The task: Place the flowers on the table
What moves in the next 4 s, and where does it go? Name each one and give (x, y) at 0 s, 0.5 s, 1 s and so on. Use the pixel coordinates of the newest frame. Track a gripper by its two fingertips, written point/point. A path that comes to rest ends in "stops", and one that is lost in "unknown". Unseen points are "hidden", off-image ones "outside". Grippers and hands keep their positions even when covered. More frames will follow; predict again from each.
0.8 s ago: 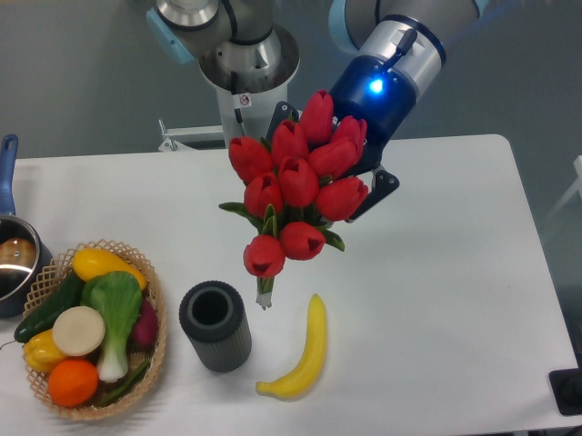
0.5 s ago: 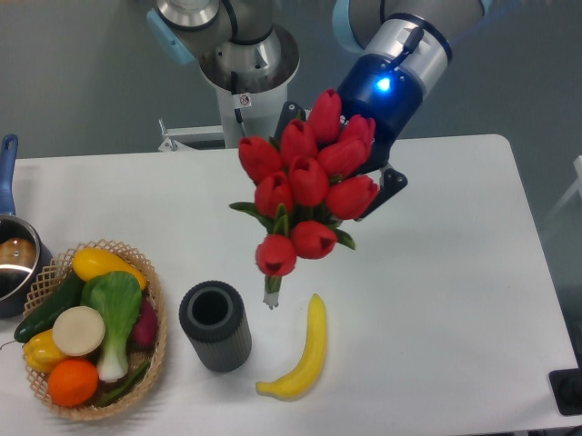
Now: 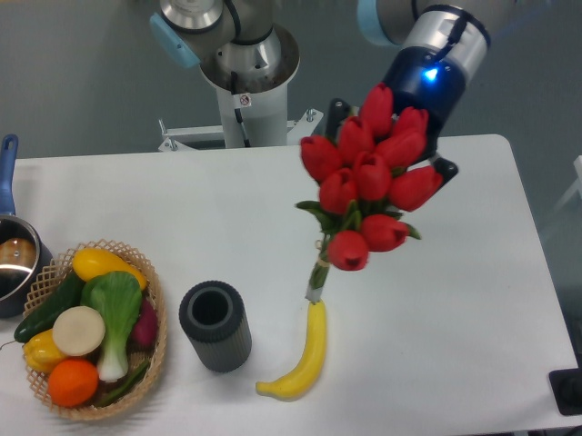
red tulip bouquet: (366, 183) (391, 207) (416, 231) (426, 237) (422, 241) (394, 257) (369, 279) (360, 288) (360, 288)
gripper: (370, 232)/(326, 207) (424, 248)/(378, 233) (438, 254)/(396, 248) (455, 240)/(418, 239) (441, 228)/(409, 229) (410, 247)/(380, 246) (383, 273)/(354, 270) (390, 278)/(348, 273) (416, 266)/(365, 257)

